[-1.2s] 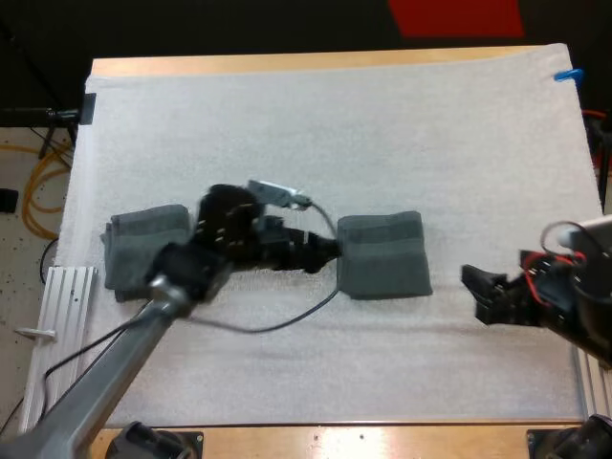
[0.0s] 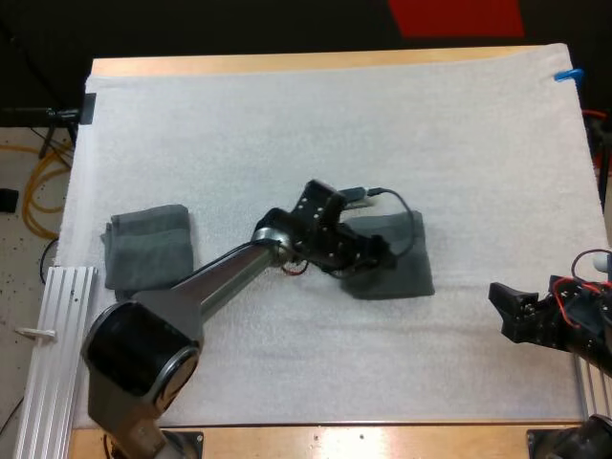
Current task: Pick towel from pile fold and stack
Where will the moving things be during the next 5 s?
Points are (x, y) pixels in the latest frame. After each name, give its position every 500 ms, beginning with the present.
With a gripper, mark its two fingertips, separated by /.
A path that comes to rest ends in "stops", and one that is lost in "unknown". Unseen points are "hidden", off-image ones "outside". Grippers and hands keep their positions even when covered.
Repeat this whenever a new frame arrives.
folded dark gray towel: (385, 256) (348, 243) (266, 235) (164, 230) (146, 224) (142, 232) stops
robot's left gripper: (370, 267)/(405, 258) (389, 269)/(393, 269) (265, 225)/(268, 225) (161, 217)/(164, 217) (136, 220)/(139, 219) (96, 230)/(130, 225) (108, 232)/(141, 226) (102, 222)/(136, 215) (154, 164)/(191, 168) (156, 165)/(196, 173) (122, 212)/(167, 220)
robot's right gripper: (489, 295)/(546, 271) (488, 293)/(546, 271) (438, 276)/(485, 248) (393, 277)/(431, 249) (391, 278)/(428, 249) (391, 278)/(428, 249) (391, 278)/(428, 249) (389, 273)/(426, 244) (407, 232)/(448, 207) (527, 199)/(583, 183) (587, 238)/outside

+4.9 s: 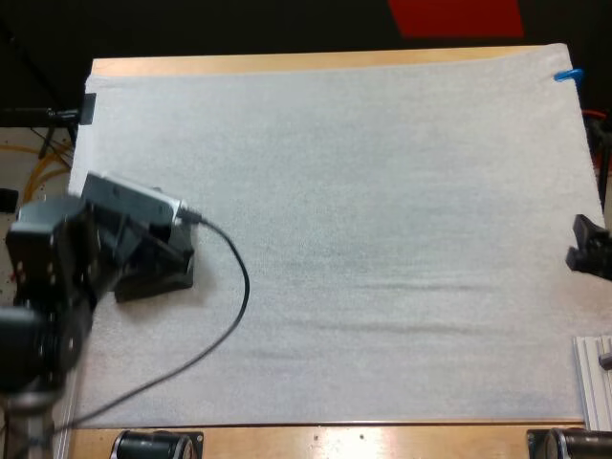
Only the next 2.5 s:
robot's left gripper: (128, 196)/(172, 204) (101, 294)/(149, 302) (105, 370)/(150, 375) (104, 347)/(149, 351) (124, 330)/(164, 329) (125, 330)/(164, 329)
robot's right gripper: (581, 228)/outside (602, 302)/outside (586, 339)/outside (582, 330)/outside (564, 330)/outside (563, 327)/outside

